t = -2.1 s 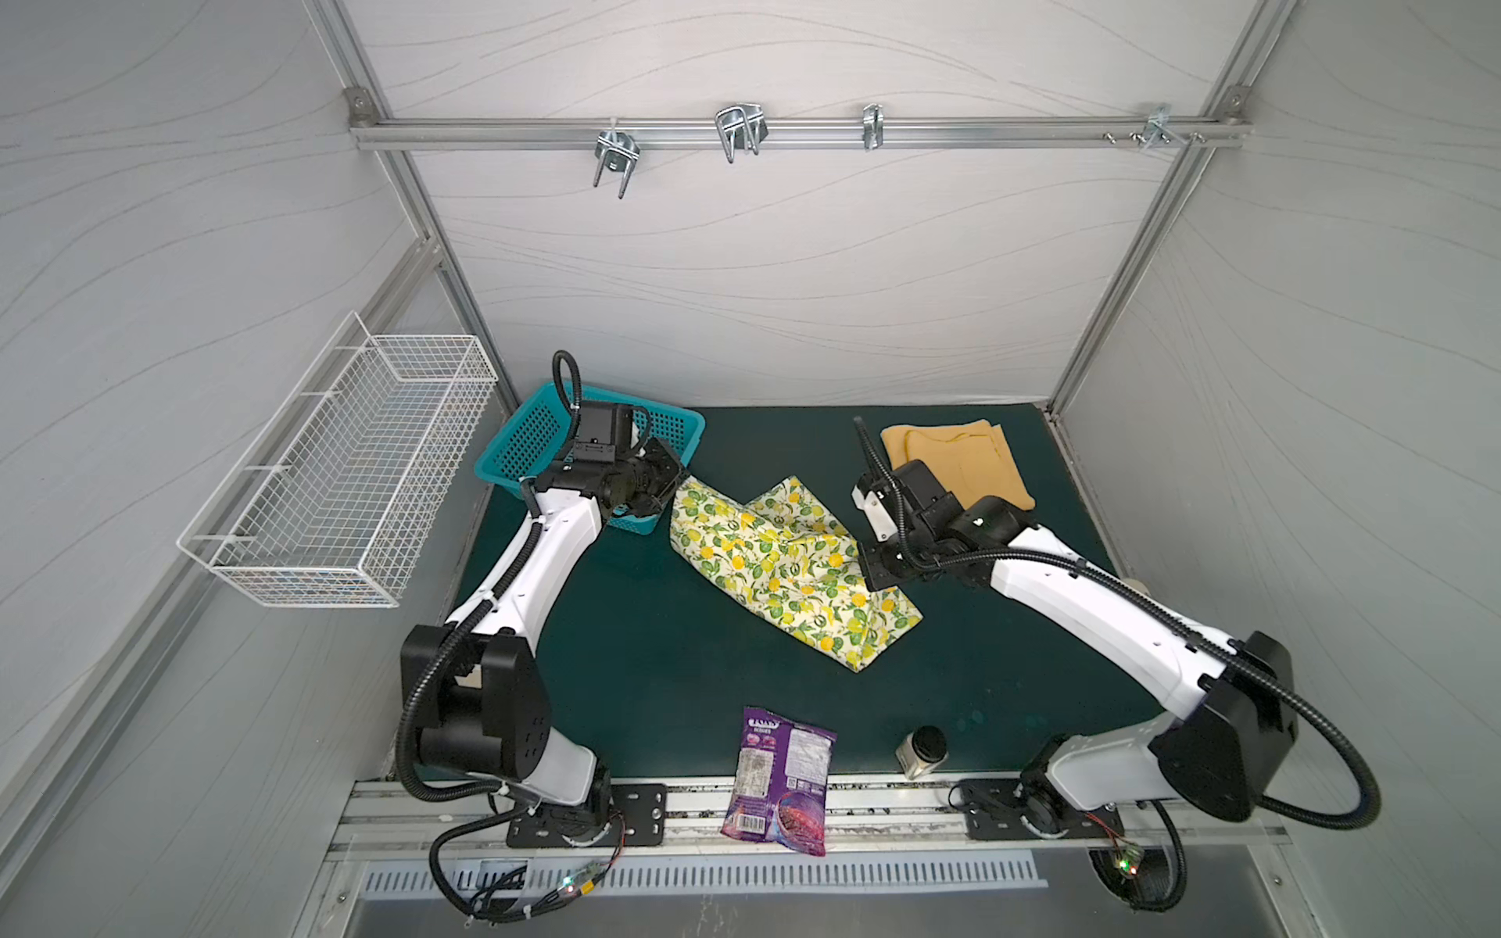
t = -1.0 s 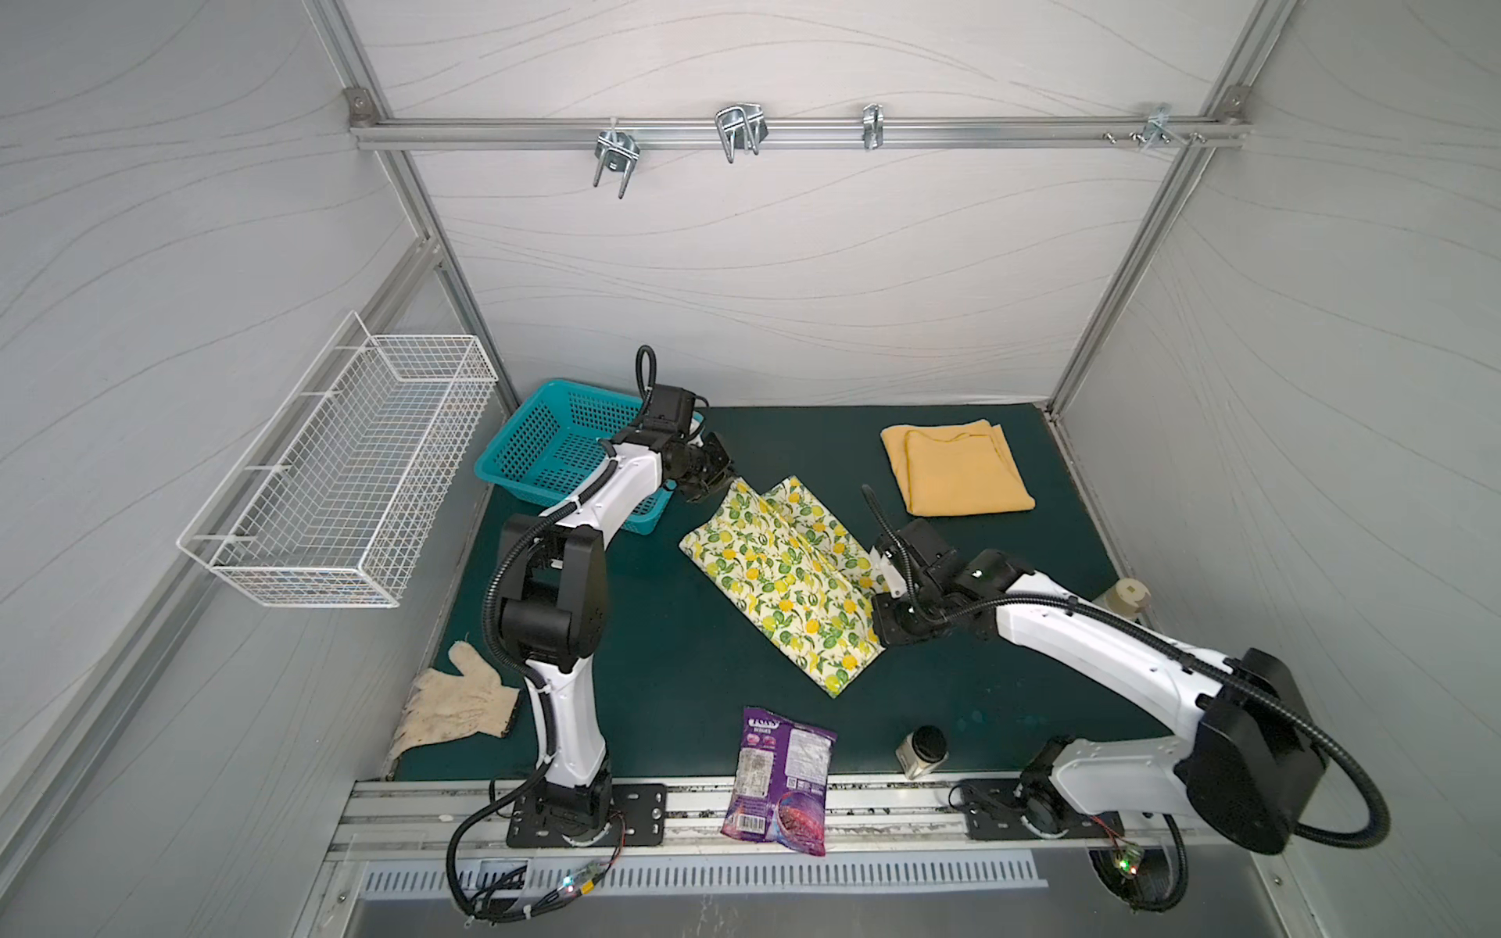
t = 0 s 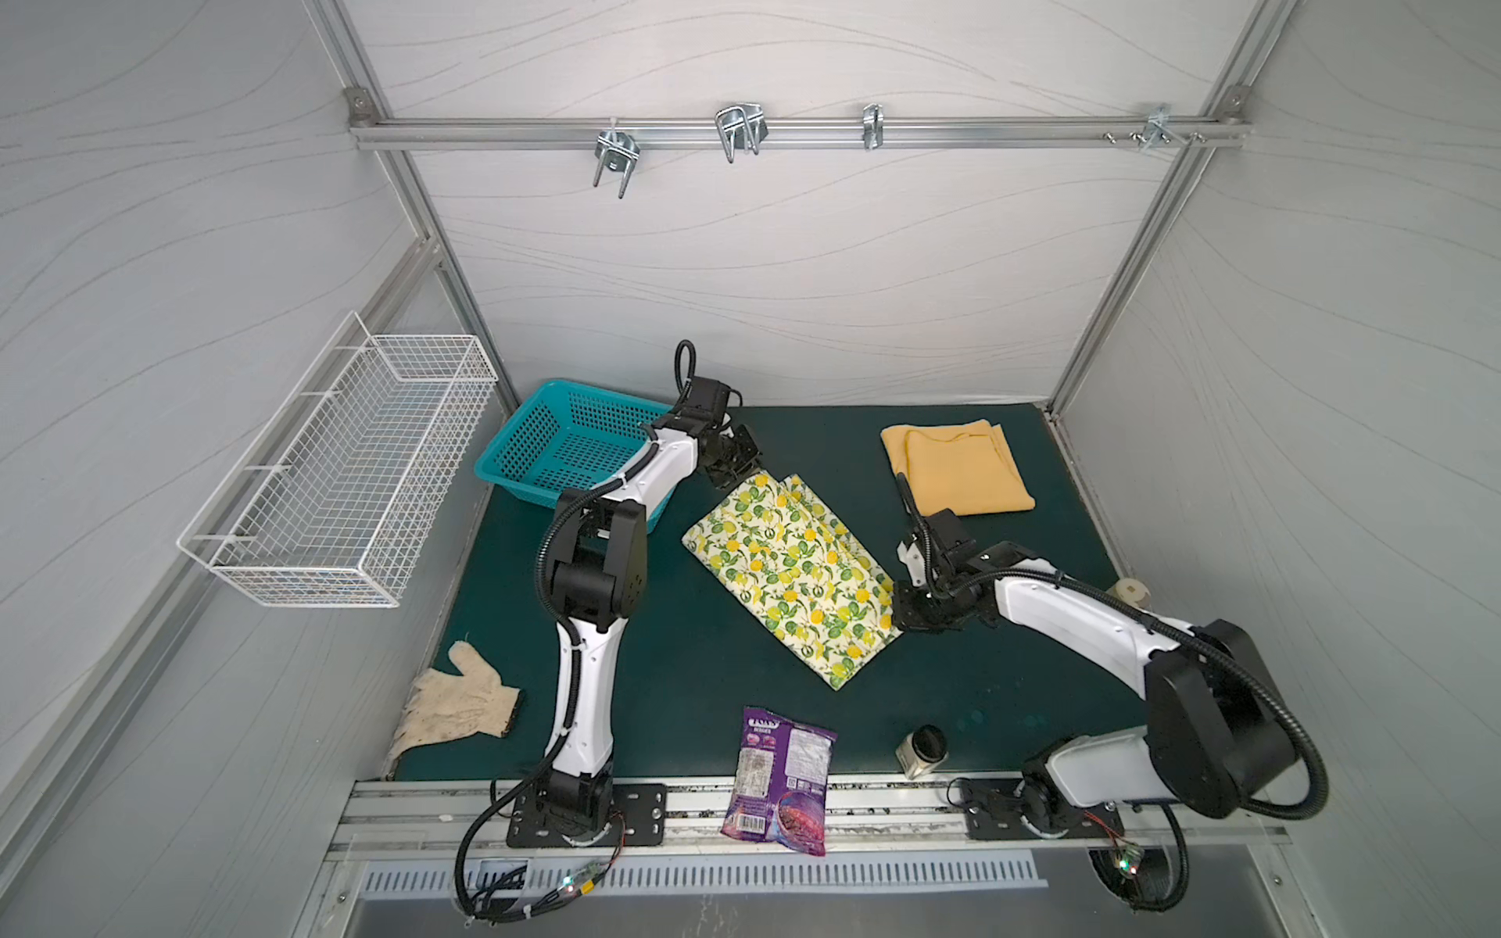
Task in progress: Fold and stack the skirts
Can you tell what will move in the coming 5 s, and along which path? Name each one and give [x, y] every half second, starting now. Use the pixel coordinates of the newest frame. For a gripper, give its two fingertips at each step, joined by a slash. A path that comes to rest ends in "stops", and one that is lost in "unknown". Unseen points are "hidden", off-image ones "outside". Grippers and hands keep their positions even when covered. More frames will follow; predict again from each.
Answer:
left gripper: [762, 469]/[760, 474] [779, 476]/[774, 481] [781, 474]/[770, 486] [781, 474]/[765, 490] [773, 482]/[752, 504] [754, 501]/[726, 534] [750, 508]/[715, 546] [754, 507]/[717, 546] [761, 514]/[723, 554] [772, 527]/[732, 567] [768, 528]/[730, 569]
right gripper: [896, 626]/[901, 631] [898, 626]/[903, 631] [902, 622]/[907, 631] [907, 619]/[913, 631] [900, 613]/[911, 628] [873, 604]/[895, 620] [861, 605]/[886, 618] [864, 603]/[889, 615] [865, 600]/[890, 611] stops

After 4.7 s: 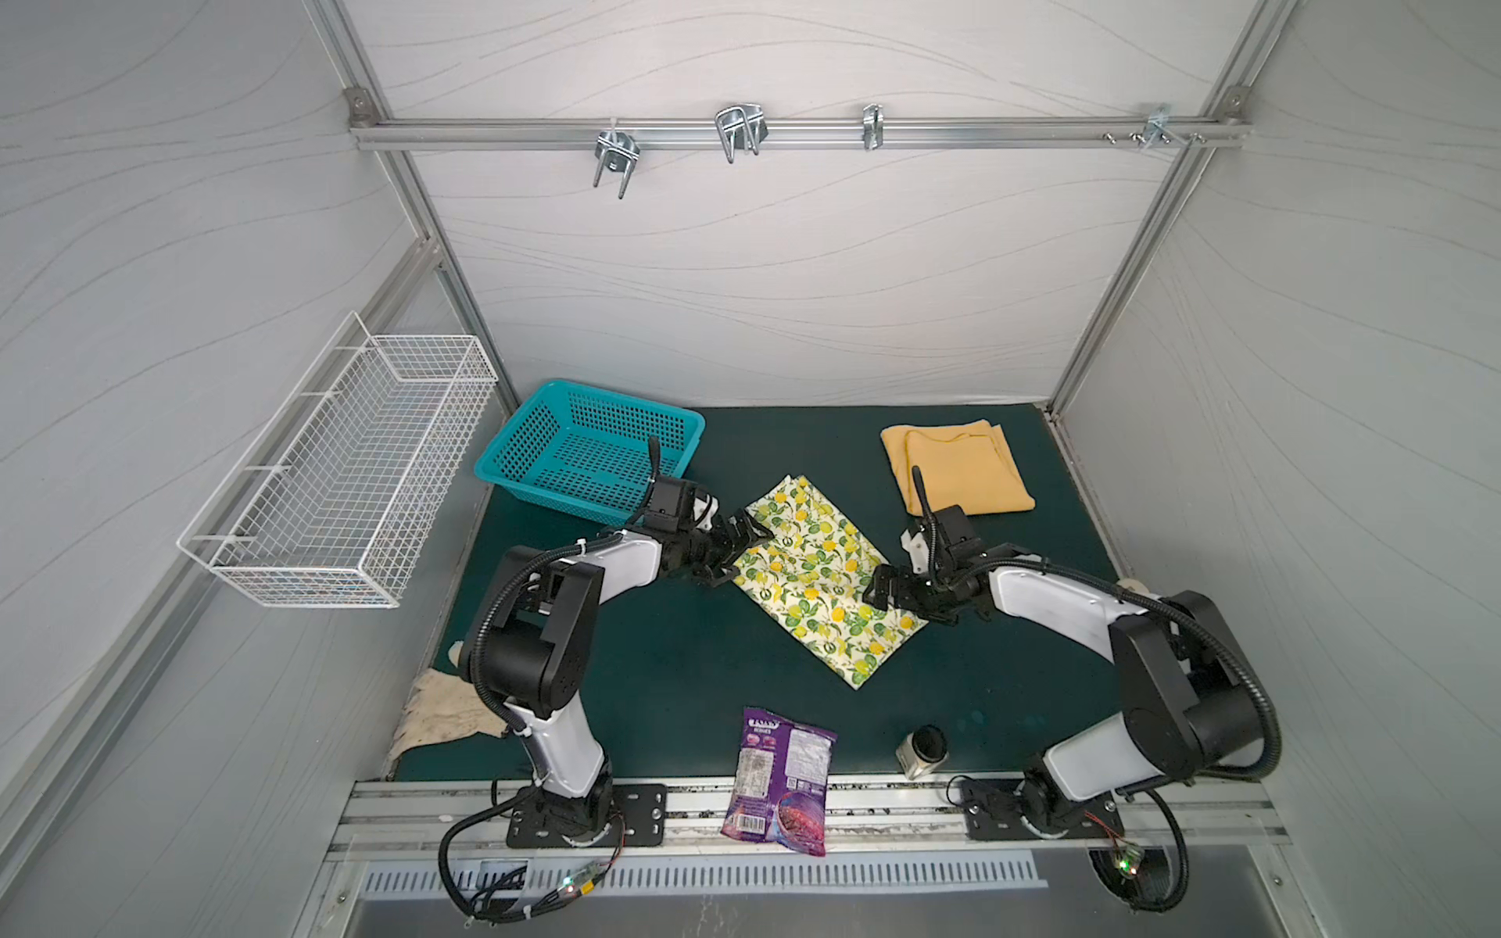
left gripper: [774, 532]/[734, 572] [764, 526]/[727, 567] [756, 529]/[716, 572] [766, 559]/[722, 602] [769, 576]/[726, 618] [765, 560]/[727, 600] [773, 538]/[730, 580] [772, 519]/[726, 560] [765, 514]/[720, 553] [767, 511]/[723, 551] [774, 525]/[730, 565]
right gripper: [863, 598]/[889, 610] [860, 586]/[886, 598] [856, 565]/[881, 576] [848, 528]/[867, 541] [830, 510]/[845, 524] [821, 516]/[837, 530] [834, 566]/[858, 577] [842, 596]/[871, 606] [857, 573]/[884, 586] [875, 554]/[898, 567] [878, 554]/[899, 566]

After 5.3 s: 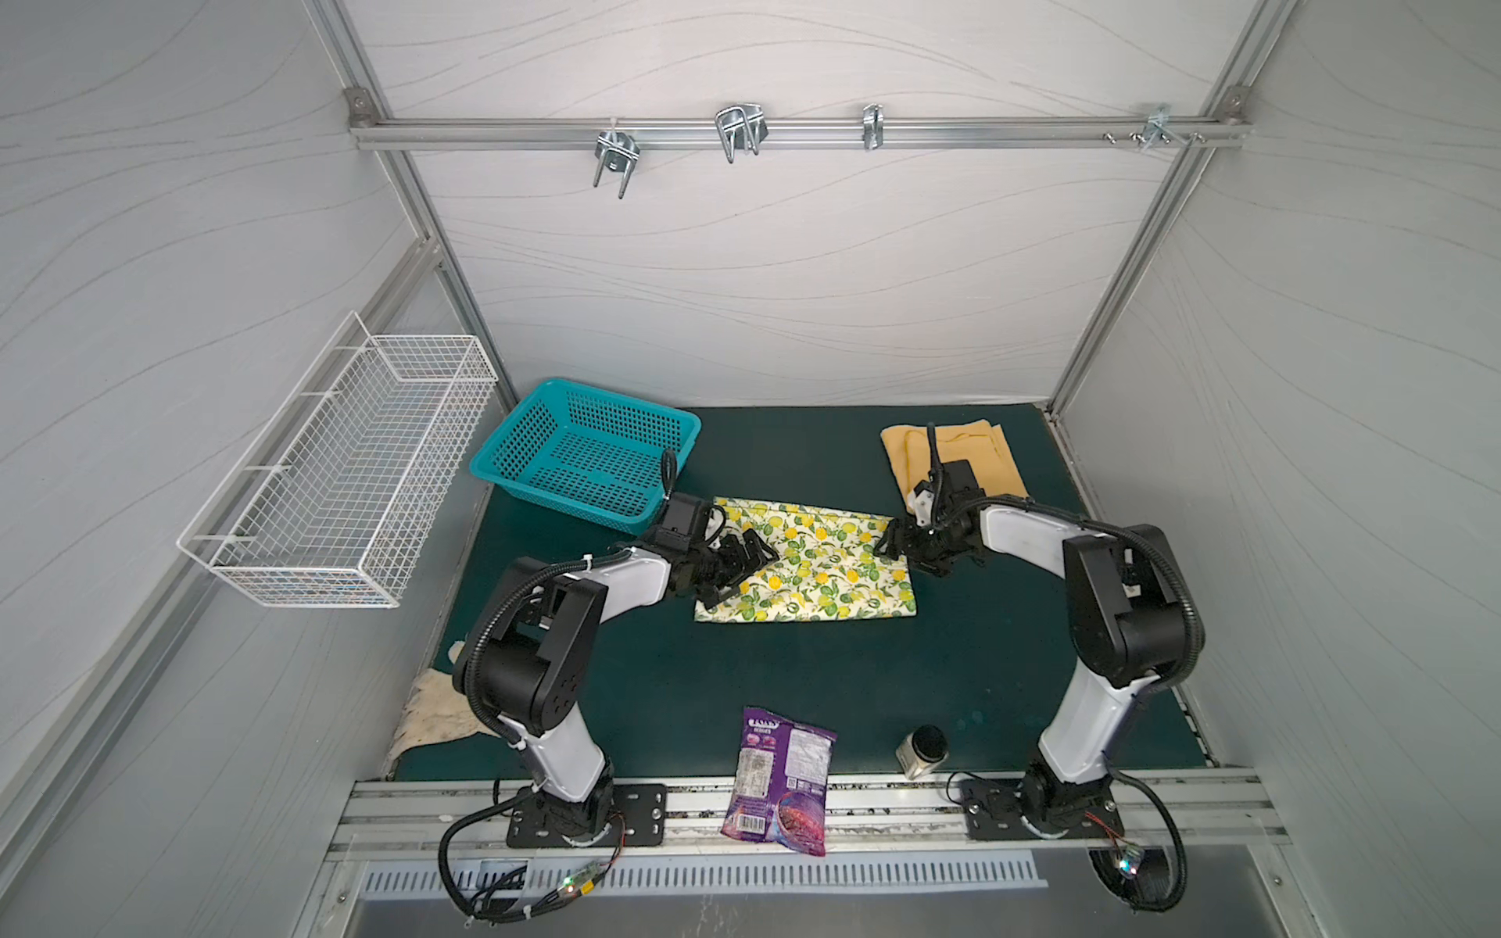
lemon print skirt: [802, 563] [802, 563] [816, 559] [832, 549] [820, 547] [808, 549] [797, 551] [793, 551] [790, 551] stops
left gripper: [779, 553]/[734, 593] [779, 553]/[734, 593] [790, 554]/[746, 591] [817, 550]/[775, 582] [828, 563]/[786, 593] [830, 561]/[788, 591] [830, 562]/[788, 593] [815, 571]/[772, 603] [793, 582]/[750, 614] stops
right gripper: [875, 549]/[896, 560] [884, 560]/[894, 565] [888, 545]/[895, 550] [878, 508]/[885, 513] [850, 503]/[857, 507] [827, 518]/[834, 521] [810, 520]/[817, 523] [806, 520]/[812, 522] [809, 518]/[814, 521] [788, 516]/[795, 521] [778, 522]/[803, 537]

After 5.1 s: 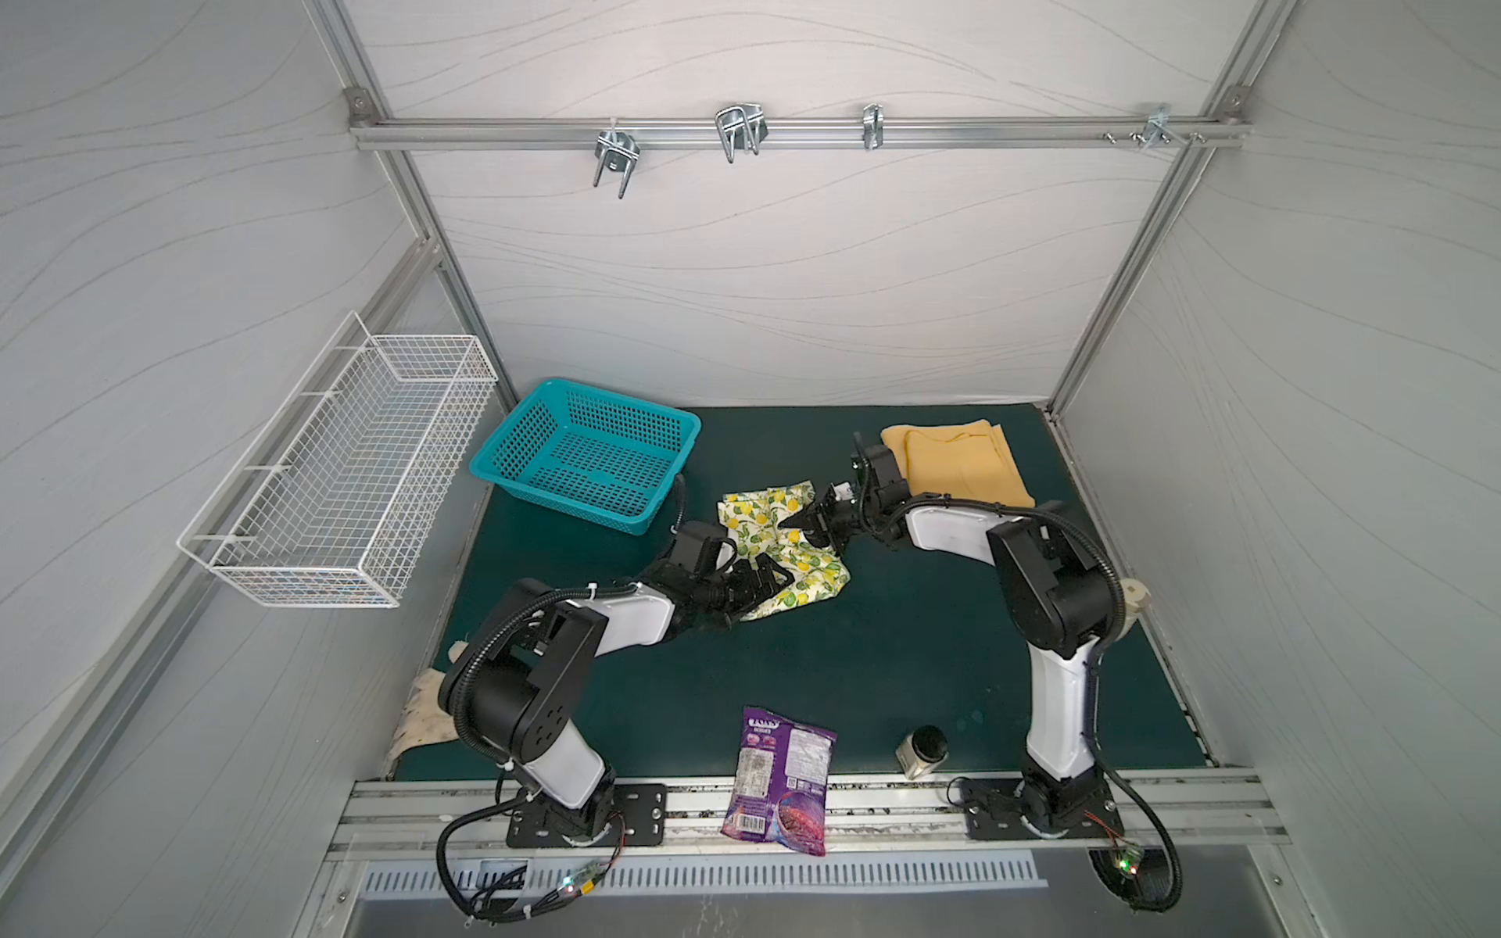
left gripper: [793, 577]/[750, 612] [793, 577]/[750, 612] [789, 577]/[747, 612] [786, 577]/[744, 612] [782, 578]/[741, 613] [778, 578]/[737, 614] [774, 579]/[734, 614] [772, 564]/[732, 600] [772, 547]/[732, 585] [790, 553]/[746, 596] [790, 555]/[747, 597]
right gripper: [776, 523]/[804, 539] [770, 529]/[795, 554] [756, 506]/[781, 551] [747, 470]/[764, 518] [748, 484]/[767, 530] [751, 517]/[777, 561] [752, 548]/[785, 590] [754, 505]/[782, 546] [760, 454]/[784, 493] [776, 477]/[802, 514] [778, 484]/[803, 522]

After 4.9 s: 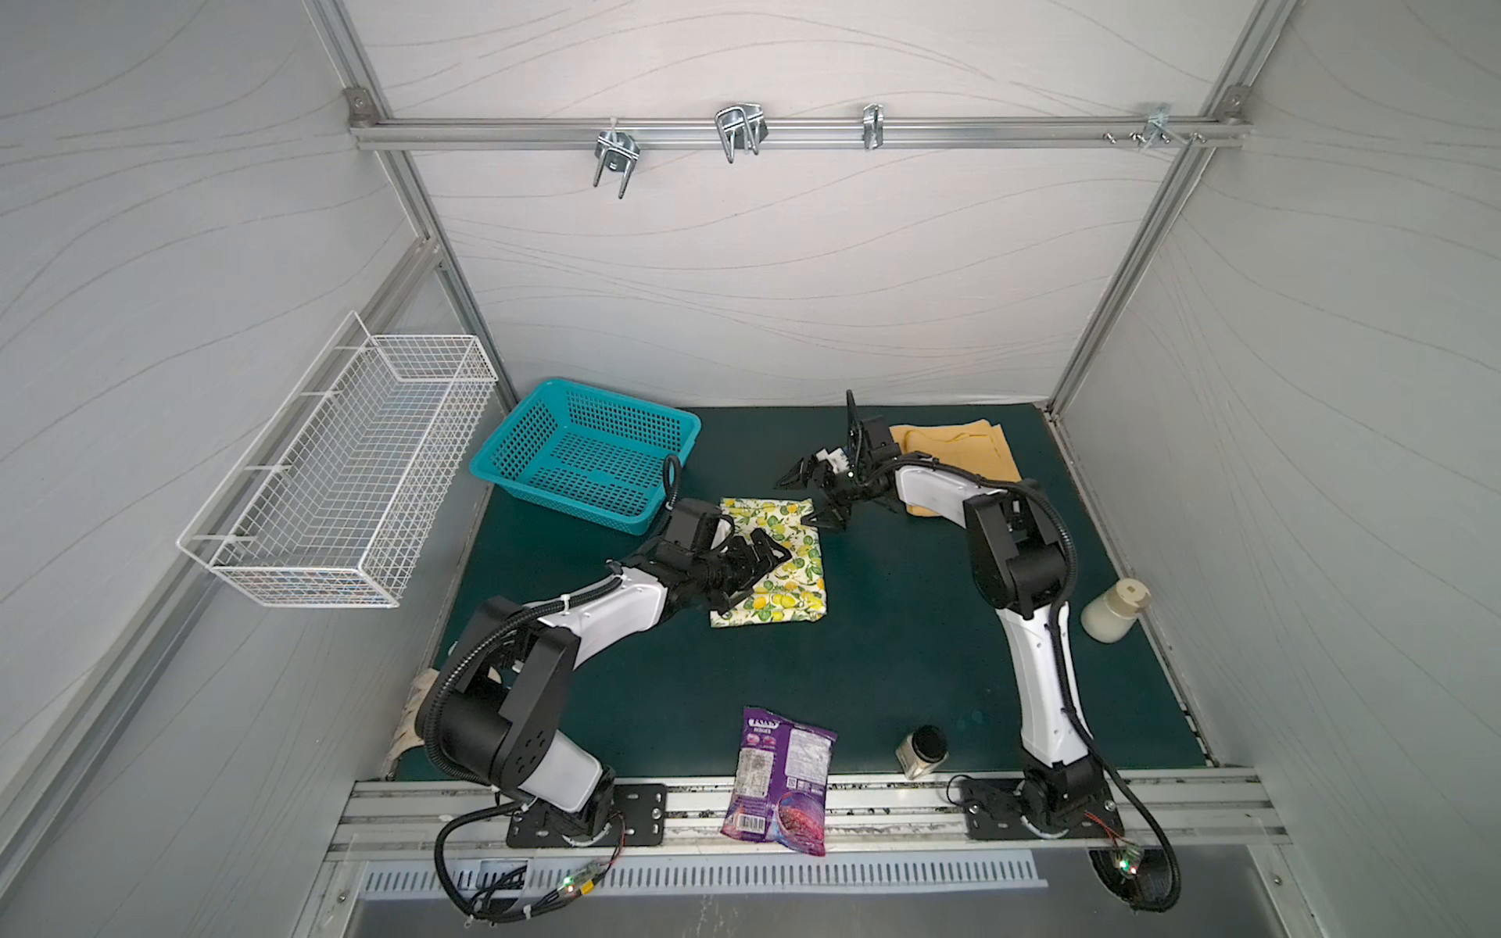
left gripper: [790, 553]/[748, 596] [786, 565]/[743, 605] [779, 530]/[732, 567] [779, 504]/[732, 537] [776, 496]/[734, 532] [774, 488]/[736, 528] [769, 539]/[729, 581] [767, 546]/[727, 589] stops
right gripper: [776, 483]/[802, 521] [788, 492]/[809, 528] [804, 507]/[828, 546] [788, 539]/[811, 577] [795, 498]/[818, 534] [802, 458]/[825, 491] [784, 473]/[805, 511] [776, 481]/[795, 521] [781, 490]/[803, 527] [787, 500]/[812, 533] [791, 500]/[819, 533]

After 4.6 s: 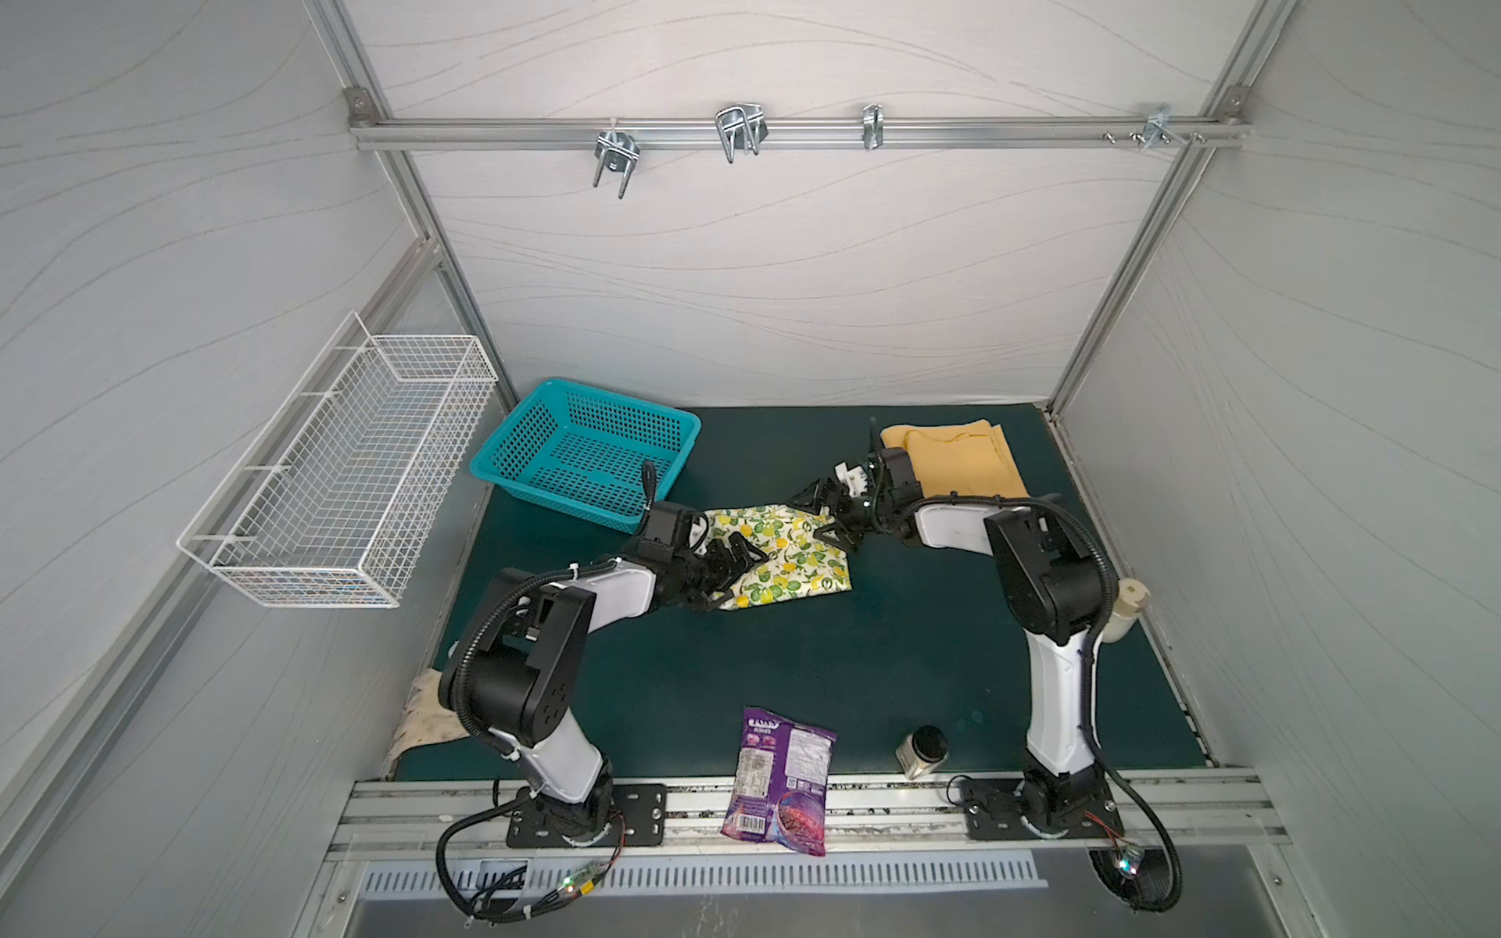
lemon print skirt: [779, 556] [777, 550] [773, 552] [772, 553] [772, 553] [770, 553] [767, 553] [788, 529] [857, 483] [934, 457] [957, 468]
left gripper: [767, 556]/[727, 598] [761, 550]/[721, 590] [758, 554]/[716, 594] [742, 553]/[706, 589] [726, 553]/[696, 583] [720, 560]/[693, 589] stops
right gripper: [788, 502]/[814, 535] [792, 500]/[820, 533] [806, 487]/[830, 508] [807, 521]/[827, 537] [803, 557]/[819, 571] [802, 556]/[815, 567] [811, 558]/[818, 565] [821, 517]/[828, 522] [872, 457]/[879, 462] [950, 427]/[957, 431] [979, 449]/[986, 454]

